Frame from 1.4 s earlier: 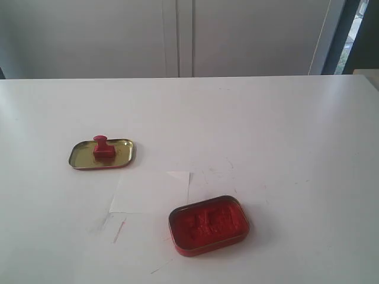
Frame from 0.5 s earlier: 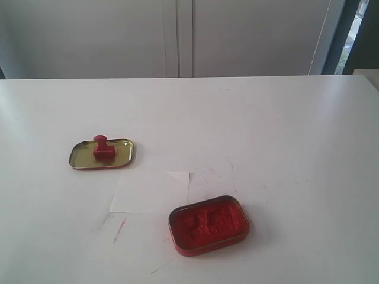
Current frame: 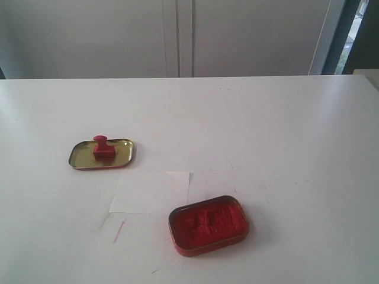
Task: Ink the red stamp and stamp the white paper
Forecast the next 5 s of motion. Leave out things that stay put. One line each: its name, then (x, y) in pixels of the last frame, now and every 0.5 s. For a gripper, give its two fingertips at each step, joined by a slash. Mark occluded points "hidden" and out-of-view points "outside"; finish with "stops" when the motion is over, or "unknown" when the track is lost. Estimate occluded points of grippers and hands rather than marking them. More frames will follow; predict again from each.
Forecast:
robot's left gripper: outside outside outside outside outside outside outside (58, 127)/(60, 127) (75, 124)/(77, 124) (87, 124)/(88, 124) (102, 124)/(103, 124)

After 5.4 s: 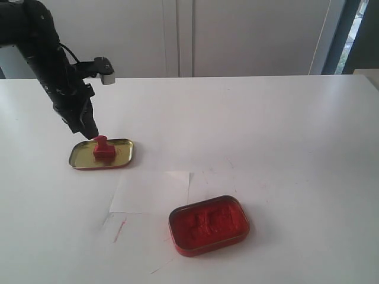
red stamp: (104, 149) (104, 149) (104, 149) (104, 149) (104, 150) (105, 151) (105, 148) (107, 129) (127, 134) (148, 159) (170, 170)
robot's left gripper: (104, 128)/(105, 130) (107, 120)/(108, 121) (109, 119)/(111, 131) (110, 125)/(112, 138) (113, 136)/(115, 149) (114, 139)/(115, 146) (114, 136)/(115, 143) (107, 115)/(111, 121) (138, 117)/(143, 123) (157, 146)/(163, 154) (181, 153)/(189, 162)

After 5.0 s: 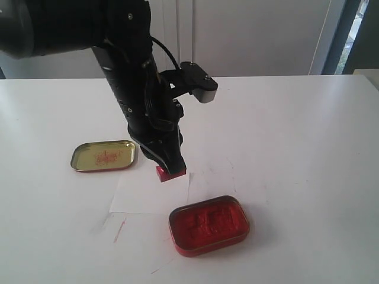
red stamp: (170, 170) (184, 191) (199, 204) (206, 212) (211, 218) (211, 219) (211, 220) (211, 220) (210, 220) (203, 216) (200, 208)
red ink pad tin: (209, 225) (209, 225) (209, 225) (209, 225) (209, 225) (209, 225) (209, 225) (209, 225) (208, 226) (201, 223) (198, 216)
robot's left gripper: (181, 153)/(189, 162) (195, 176)/(203, 185) (210, 191)/(218, 199) (219, 201)/(227, 209) (222, 207)/(230, 216) (222, 210)/(230, 219) (221, 213)/(229, 221) (219, 214)/(227, 222) (220, 212)/(228, 220) (215, 205)/(222, 214) (213, 194)/(220, 202)

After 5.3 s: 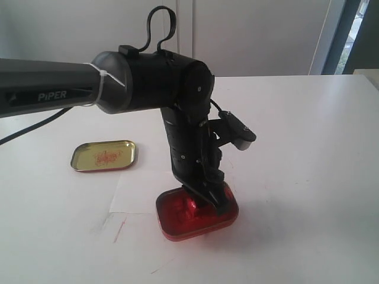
red stamp: (198, 203) (202, 208) (204, 209) (204, 209) (203, 208) (204, 207) (206, 207) (209, 207) (195, 190) (166, 171) (140, 178)
red ink pad tin: (197, 211) (201, 215) (202, 217) (202, 216) (201, 215) (202, 215) (204, 217) (206, 224) stops
robot's left gripper: (213, 191)/(220, 200) (216, 196)/(224, 204) (217, 197)/(225, 205) (217, 197)/(225, 205) (218, 195)/(226, 203) (217, 195)/(225, 204) (218, 196)/(226, 204) (225, 199)/(233, 207) (211, 179)/(219, 187) (176, 152)/(184, 158) (151, 164)/(158, 170)

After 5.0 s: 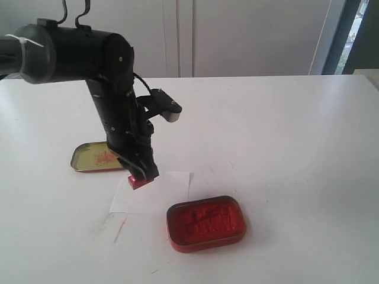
red stamp: (140, 178) (134, 174) (142, 181) (138, 186) (135, 188) (134, 189) (134, 190) (134, 190) (134, 190) (134, 190) (131, 186)
robot's left gripper: (151, 164)/(158, 170) (143, 161)/(149, 167) (150, 168)/(156, 174) (148, 173)/(154, 178) (144, 174)/(150, 179) (143, 178)/(150, 183) (142, 182)/(149, 188) (142, 183)/(148, 189) (142, 184)/(149, 189) (143, 179)/(149, 184) (141, 170)/(148, 176)

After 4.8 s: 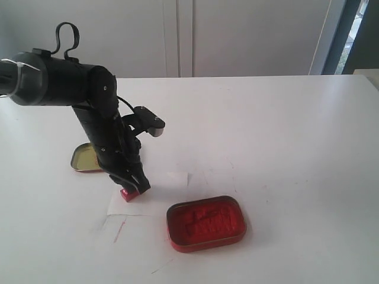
red stamp: (131, 191) (131, 180) (129, 183) (125, 185) (120, 188) (100, 209) (94, 220) (94, 223) (89, 222) stops
robot's left gripper: (141, 177)/(148, 182) (141, 167)/(148, 172) (139, 169)/(146, 174) (128, 162)/(136, 165) (122, 179)/(128, 179) (100, 202)/(107, 201) (93, 214)/(100, 211) (94, 218)/(101, 215) (77, 216)/(97, 207) (63, 189)/(74, 185) (65, 187)/(67, 186)

